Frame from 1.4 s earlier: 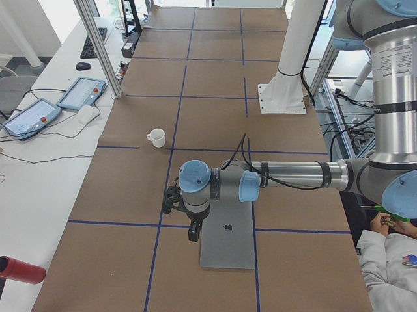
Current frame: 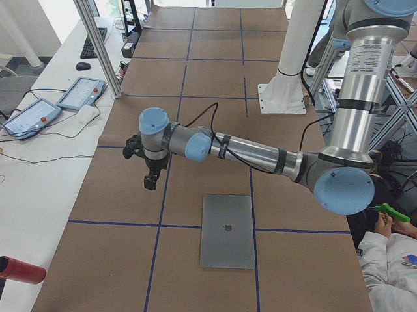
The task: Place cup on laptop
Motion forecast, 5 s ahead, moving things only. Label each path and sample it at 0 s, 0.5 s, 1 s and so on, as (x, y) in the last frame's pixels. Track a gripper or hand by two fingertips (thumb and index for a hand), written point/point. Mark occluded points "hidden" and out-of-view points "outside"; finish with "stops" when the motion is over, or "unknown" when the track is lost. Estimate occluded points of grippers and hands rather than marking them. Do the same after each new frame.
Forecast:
white cup: hidden hidden (157, 138) (157, 138) (157, 138) (156, 140) (154, 142) (153, 145) (173, 174) (193, 201) (206, 210)
black robot gripper: (149, 189)/(152, 182) (141, 160)/(143, 154) (137, 142)/(139, 136) (141, 143)/(143, 138) (145, 145)/(147, 139) (144, 145)/(146, 141) (142, 146)/(143, 142) (141, 147)/(141, 145) (159, 177)/(160, 174) (177, 205)/(178, 202) (190, 216)/(190, 213)
human hand on the left: (390, 219)/(384, 214) (391, 219)/(386, 215) (391, 220)/(386, 215) (390, 220)/(385, 215) (389, 220)/(384, 215) (387, 219)/(381, 214) (384, 218)/(377, 214) (381, 218)/(374, 214) (382, 218)/(375, 214) (383, 218)/(377, 215) (384, 219)/(379, 216)

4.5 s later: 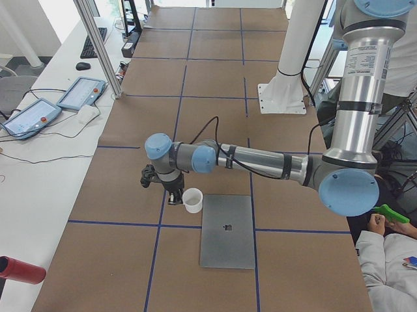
white cup: (192, 200) (204, 210) (217, 219) (225, 224) stops
black robot gripper: (176, 204)/(177, 201) (189, 215)/(189, 212) (202, 226)/(202, 223) (210, 232)/(210, 229) (209, 234)/(209, 230) (203, 237)/(204, 230) (196, 240)/(198, 230) stops

